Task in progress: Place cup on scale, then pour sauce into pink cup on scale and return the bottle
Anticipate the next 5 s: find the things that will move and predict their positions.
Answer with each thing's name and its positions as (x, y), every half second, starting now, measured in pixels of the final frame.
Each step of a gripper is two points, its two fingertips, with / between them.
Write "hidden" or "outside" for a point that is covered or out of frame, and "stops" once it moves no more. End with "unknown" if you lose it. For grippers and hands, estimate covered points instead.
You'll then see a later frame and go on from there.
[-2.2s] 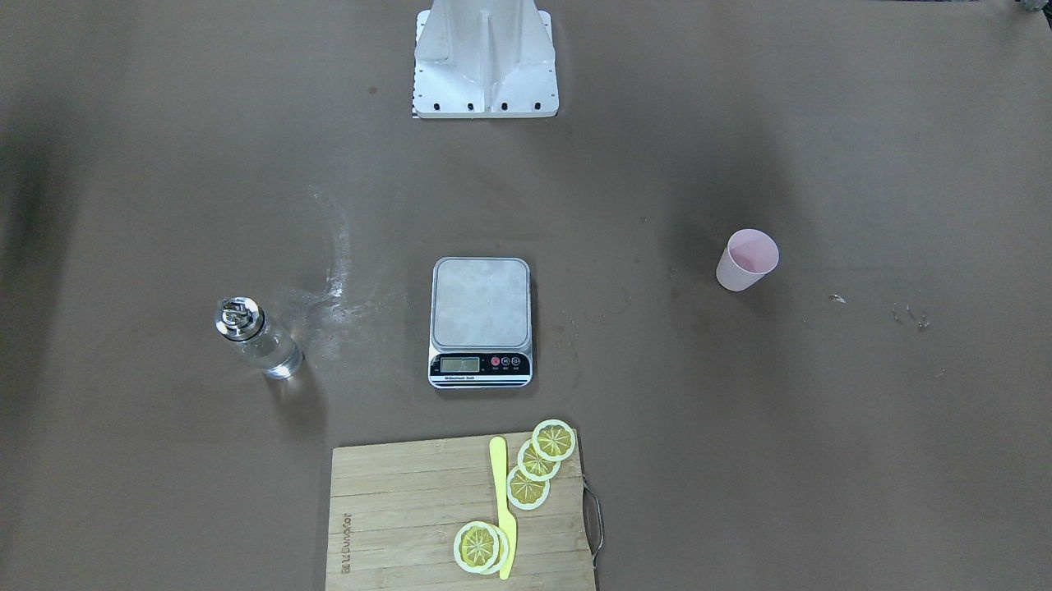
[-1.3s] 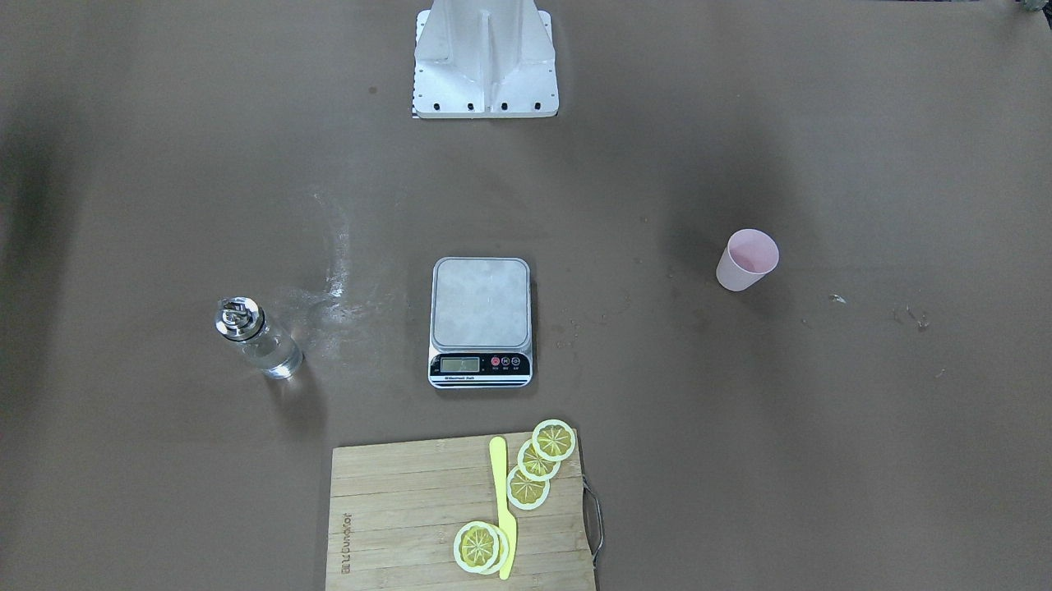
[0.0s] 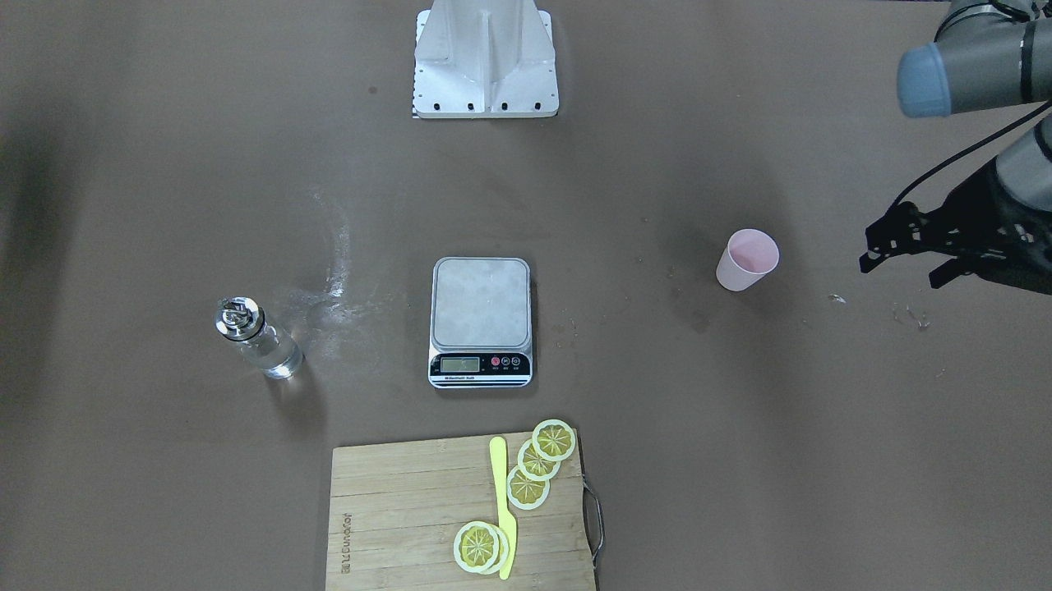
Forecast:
pink plastic cup: (746, 259) (746, 259) (746, 259) (746, 259) (746, 259) (746, 259) (745, 261) (744, 262) (717, 258) (668, 248) (600, 233)
robot's left gripper: (930, 282)/(864, 267) (847, 282)/(786, 267) (820, 280)/(761, 264) (817, 279)/(760, 263) (826, 282)/(771, 265) (811, 280)/(758, 262) (800, 276)/(750, 259) (777, 272)/(762, 267) (760, 269)/(758, 268) (704, 259)/(703, 259) (626, 234)/(624, 234)
robot's right gripper: outside outside outside outside (49, 268)/outside (64, 264)/outside (64, 262)/outside (72, 262)/(1, 294) (83, 262)/(14, 295) (109, 260)/(43, 296) (131, 257)/(67, 297)

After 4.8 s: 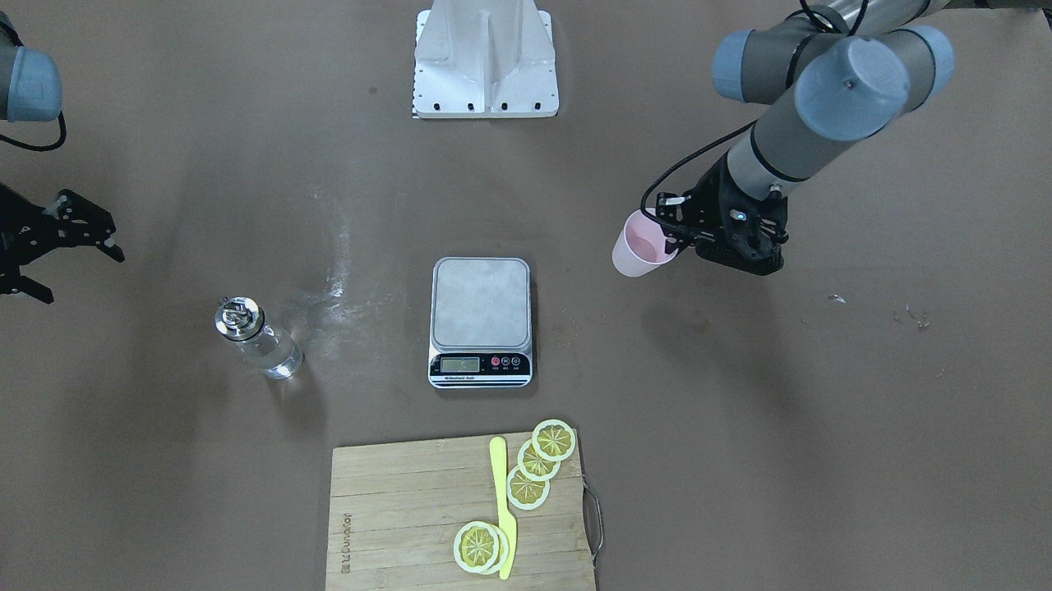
pink plastic cup: (643, 243) (564, 229) (528, 248) (493, 267) (475, 277) stops
robot's left gripper: (670, 248)/(669, 248) (585, 232)/(584, 231) (532, 251)/(530, 251) (515, 274)/(513, 274) (504, 281)/(502, 281) (503, 285)/(501, 285) (501, 287)/(496, 285) (521, 288)/(477, 279) (551, 275)/(488, 259) (631, 270)/(565, 254) (757, 289)/(688, 272)
robot's right gripper: (120, 258)/(54, 296) (143, 257)/(80, 299) (153, 261)/(90, 302) (171, 264)/(108, 306) (170, 269)/(106, 310) (170, 270)/(106, 311) (170, 270)/(106, 311) (170, 270)/(106, 311) (169, 270)/(103, 311) (173, 271)/(108, 311) (199, 270)/(136, 308)

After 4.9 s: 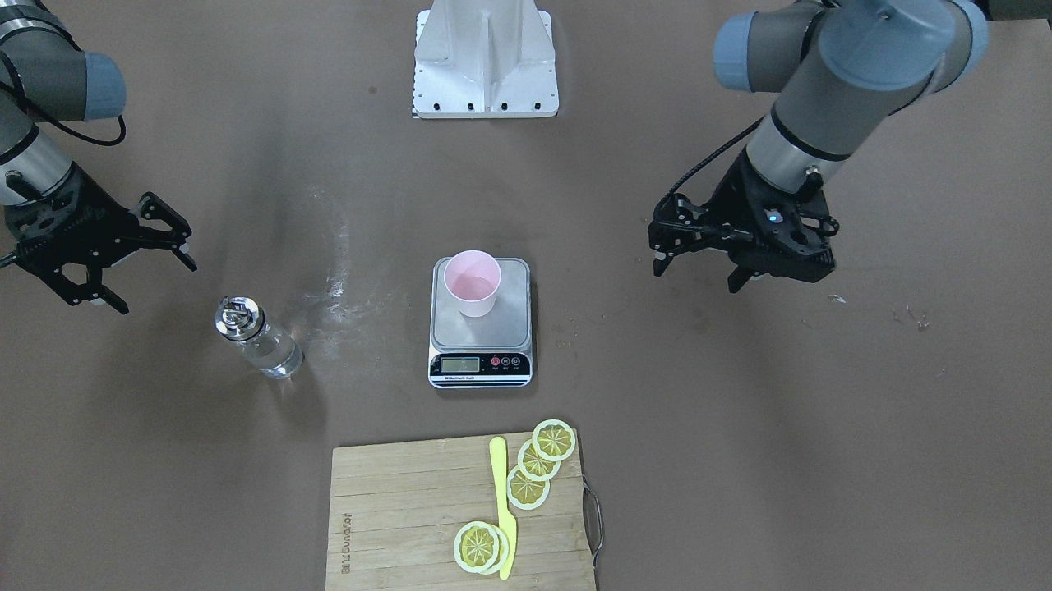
robot's left gripper: (729, 286)/(660, 270) (832, 296)/(761, 280) (874, 301)/(801, 284) (874, 299)/(801, 282) (873, 297)/(800, 280) stops
robot's right gripper: (192, 270)/(129, 309) (229, 267)/(169, 303) (263, 267)/(205, 302) (275, 275)/(215, 309) (271, 280)/(211, 314) (266, 291)/(202, 323) (273, 308)/(208, 340) (285, 311)/(222, 343) (288, 328)/(228, 361) (290, 330)/(232, 364) (295, 331)/(238, 364)

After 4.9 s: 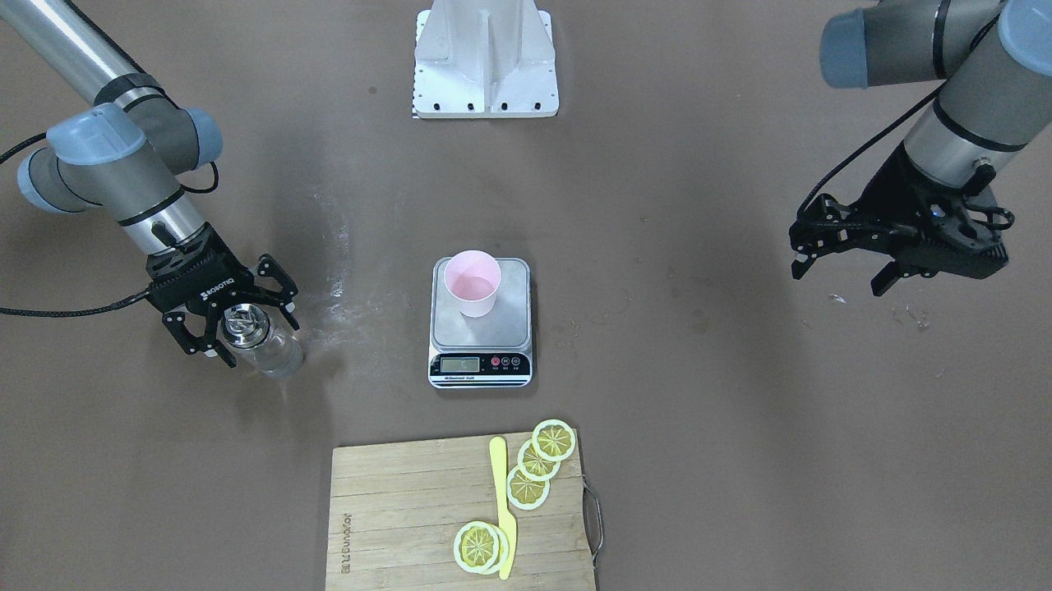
clear glass bottle with metal spout: (265, 341) (265, 341) (266, 340) (263, 333) (264, 317) (286, 297) (308, 278) (325, 262) (333, 253) (339, 250) (343, 250)
robot's left gripper: (871, 290)/(797, 273) (869, 290)/(796, 274) (869, 292)/(795, 276) (868, 292)/(795, 276) (868, 293)/(794, 277) (867, 293)/(794, 276) (894, 288)/(821, 272) (966, 282)/(891, 265) (1008, 270)/(935, 255) (1028, 263)/(956, 248) (1034, 258)/(964, 244)
robot's right gripper: (295, 331)/(237, 364) (295, 333)/(240, 364) (291, 339)/(250, 363) (292, 337)/(250, 361) (290, 314)/(241, 336) (309, 288)/(259, 306) (330, 276)/(280, 293) (351, 264)/(305, 279) (352, 255)/(308, 268) (360, 248)/(320, 261) (358, 253)/(319, 264)

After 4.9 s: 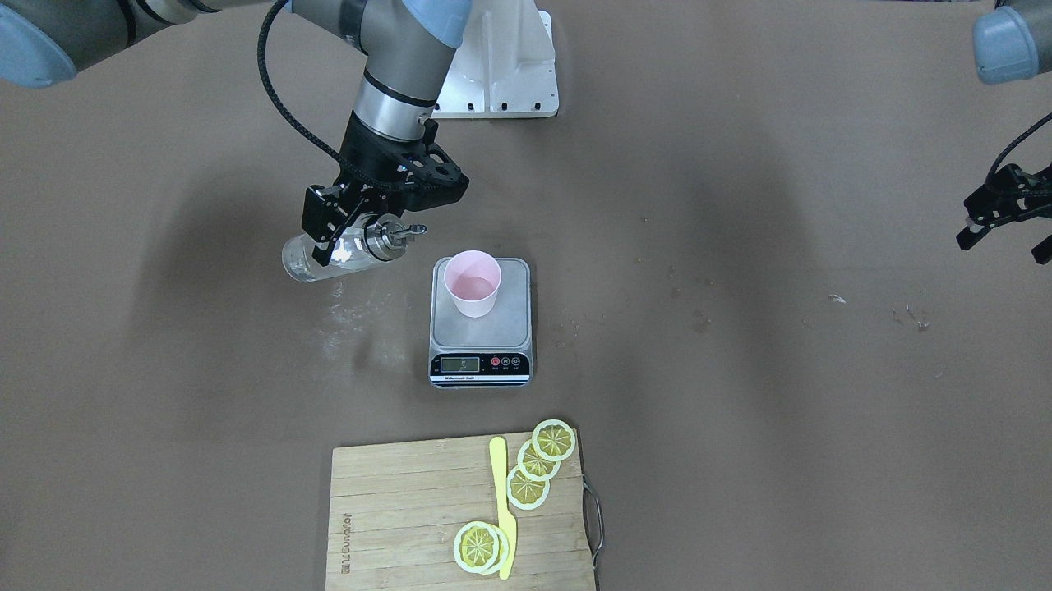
robot's right gripper: (360, 252)/(322, 263) (347, 253)/(310, 262) (353, 256)/(321, 263) (362, 264)/(334, 271) (352, 268)/(327, 274) (342, 262)/(320, 267) (346, 256)/(327, 260) (339, 246)/(322, 249) (339, 242)/(325, 245) (337, 242)/(323, 245) (344, 250)/(326, 251)

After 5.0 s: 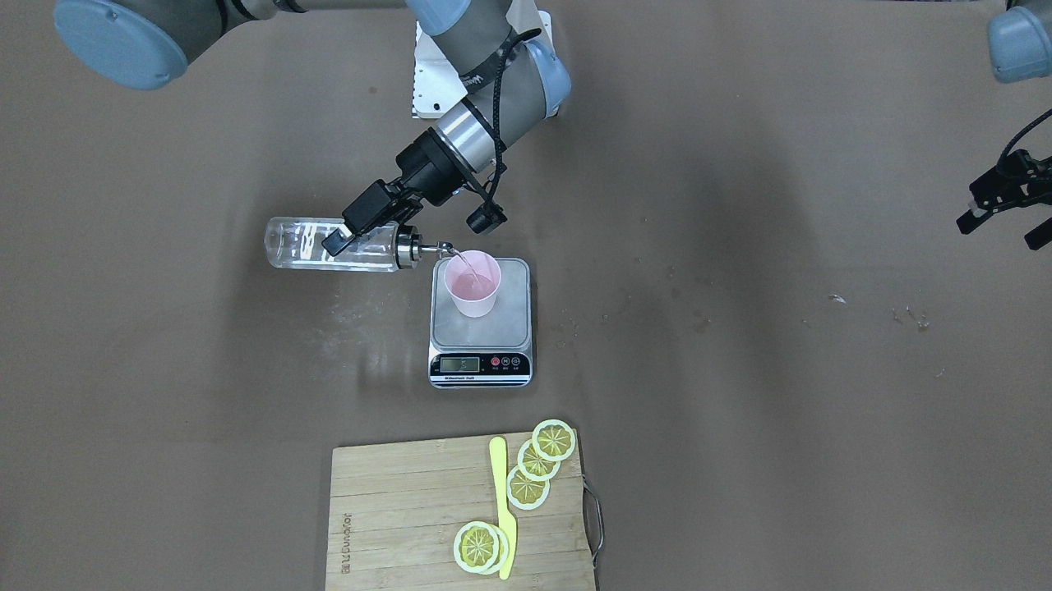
clear glass bottle with metal spout: (345, 245) (330, 282) (312, 316) (286, 344) (256, 358) (222, 362) (192, 366) (176, 375) (160, 383) (153, 389) (150, 393)
robot's left gripper: (1028, 244)/(964, 229) (1030, 244)/(965, 228) (1035, 243)/(969, 227) (1050, 243)/(984, 227) outside/(992, 223) outside/(992, 220) outside/(1009, 218) outside/(1031, 216) stops
robot's right gripper: (345, 252)/(327, 253) (344, 281)/(315, 283) (322, 323)/(283, 332) (301, 349)/(254, 364) (278, 363)/(227, 381) (252, 366)/(199, 384) (223, 371)/(168, 389) (203, 379)/(148, 396) (191, 386)/(138, 402) (186, 384)/(134, 400) (177, 390)/(125, 405)

